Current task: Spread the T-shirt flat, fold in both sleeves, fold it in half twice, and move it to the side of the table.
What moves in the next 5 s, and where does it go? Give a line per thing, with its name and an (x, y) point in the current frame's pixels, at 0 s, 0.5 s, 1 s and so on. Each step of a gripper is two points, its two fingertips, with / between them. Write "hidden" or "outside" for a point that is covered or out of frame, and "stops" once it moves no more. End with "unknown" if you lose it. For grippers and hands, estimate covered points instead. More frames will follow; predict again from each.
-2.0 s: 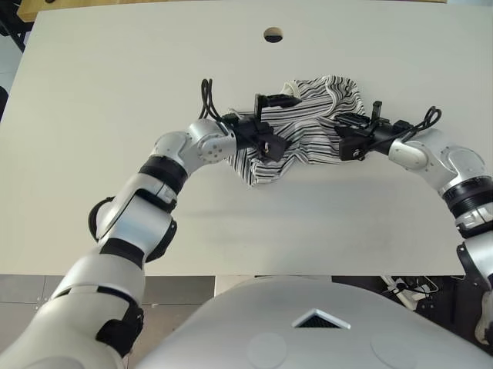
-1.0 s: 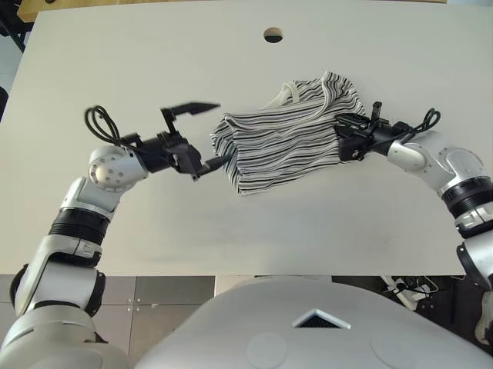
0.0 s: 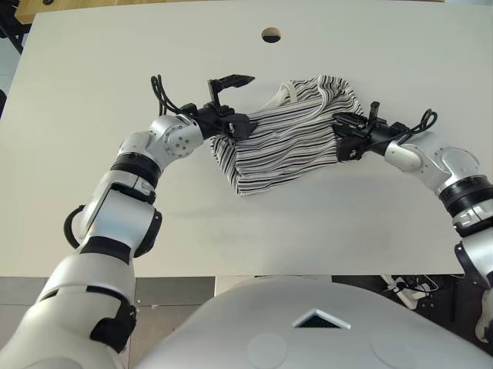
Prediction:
black and white striped T-shirt: (287, 136) (286, 135) (284, 133) (280, 125) (274, 114) (271, 119) (279, 126) (281, 128) (277, 139) (276, 150) (281, 156)
left gripper: (256, 78)/(258, 123) (255, 77)/(260, 126) (252, 86)/(254, 133) (210, 52)/(227, 104) (145, 30)/(193, 54) (135, 64)/(185, 78) (164, 85)/(207, 117) (203, 70)/(236, 110) (240, 97)/(260, 141) (206, 74)/(244, 119) (168, 29)/(228, 83)
right gripper: (332, 115)/(331, 126) (331, 113)/(330, 123) (330, 111)/(329, 121) (330, 111)/(329, 121) (330, 111)/(328, 121) (328, 113)/(327, 123) (323, 121)/(322, 132) (324, 102)/(321, 116) (298, 113)/(295, 128) (274, 157)/(274, 170) (263, 186)/(266, 196)

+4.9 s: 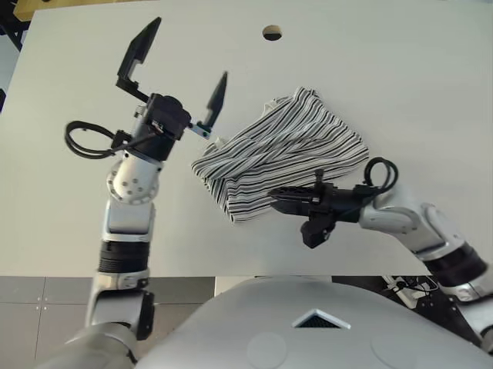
left gripper: (160, 17)/(226, 71) (199, 71)/(234, 121) (224, 104)/(241, 145) (233, 122)/(240, 149) (235, 126)/(239, 152) (230, 116)/(236, 142) (231, 116)/(236, 142) (235, 115)/(241, 141) (237, 114)/(242, 140) (238, 113)/(242, 139) (240, 110)/(244, 137)
right gripper: (267, 193)/(270, 204) (254, 183)/(258, 192) (253, 200)/(257, 208) (254, 200)/(257, 208) (264, 208)/(267, 216) (291, 233)/(297, 241) (240, 205)/(244, 214) (245, 203)/(250, 211) (228, 177)/(231, 187) (217, 215)/(220, 223) (249, 230)/(254, 241)

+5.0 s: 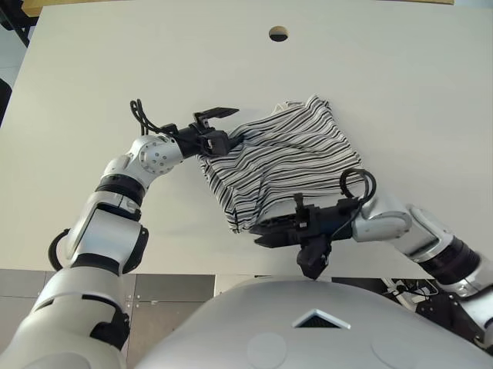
black and white striped T-shirt: (280, 161) (280, 161) (282, 163) (287, 163) (288, 165) (287, 170) (290, 184) (294, 197) (297, 208) (300, 208) (299, 200)
left gripper: (240, 110)/(244, 137) (235, 112)/(245, 141) (238, 106)/(253, 141) (255, 171)/(256, 196) (233, 165)/(238, 191) (207, 148)/(217, 176) (193, 125)/(213, 151) (180, 102)/(208, 127) (169, 82)/(205, 107) (173, 78)/(208, 101) (188, 79)/(221, 105)
right gripper: (249, 230)/(254, 241) (279, 163)/(281, 176) (312, 148)/(310, 159) (330, 139)/(329, 152) (346, 112)/(341, 128) (358, 88)/(349, 106) (336, 127)/(331, 143) (314, 166)/(312, 181) (296, 187)/(297, 200) (297, 136)/(297, 149) (293, 125)/(291, 138)

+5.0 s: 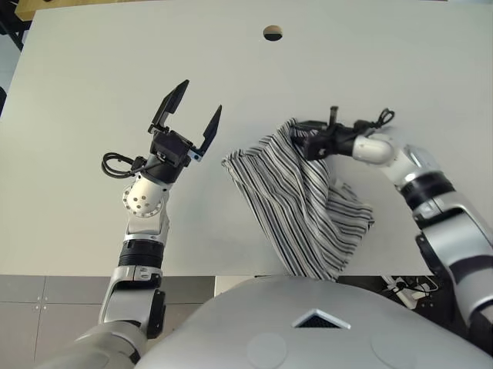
black and white striped T-shirt: (299, 200) (309, 136) (308, 136) (304, 133) (304, 133) (304, 142) (304, 146) (304, 147) (304, 147) (302, 149) (297, 155)
left gripper: (188, 79)/(221, 105) (210, 64)/(236, 92) (250, 47)/(261, 78) (299, 88)/(294, 117) (289, 83)/(287, 114) (274, 35)/(283, 73) (260, 59)/(269, 97) (249, 155)/(248, 182) (257, 179)/(252, 197) (265, 187)/(259, 197) (258, 194)/(251, 202)
right gripper: (293, 125)/(291, 138) (345, 59)/(337, 67) (366, 29)/(350, 34) (317, 142)/(315, 155) (326, 154)/(325, 166) (347, 129)/(341, 143) (359, 124)/(353, 145) (365, 157)/(362, 185) (350, 174)/(354, 201) (334, 187)/(344, 209) (335, 196)/(344, 206)

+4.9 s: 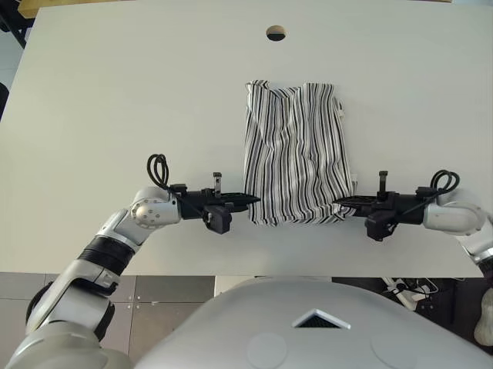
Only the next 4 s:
black and white striped T-shirt: (297, 155) (293, 151) (294, 138) (294, 125) (294, 115) (294, 115) (295, 110) (358, 103) (449, 105)
left gripper: (261, 199)/(253, 207) (246, 171)/(243, 184) (239, 131)/(248, 146) (231, 91)/(253, 108) (221, 62)/(255, 78) (207, 76)/(243, 78) (200, 81)/(239, 75) (193, 79)/(233, 71) (178, 84)/(216, 72)
right gripper: (334, 201)/(344, 211) (340, 175)/(347, 189) (348, 133)/(343, 150) (356, 91)/(338, 112) (357, 62)/(331, 86) (329, 83)/(308, 110) (316, 91)/(298, 111) (379, 91)/(365, 100) (467, 104)/(456, 113)

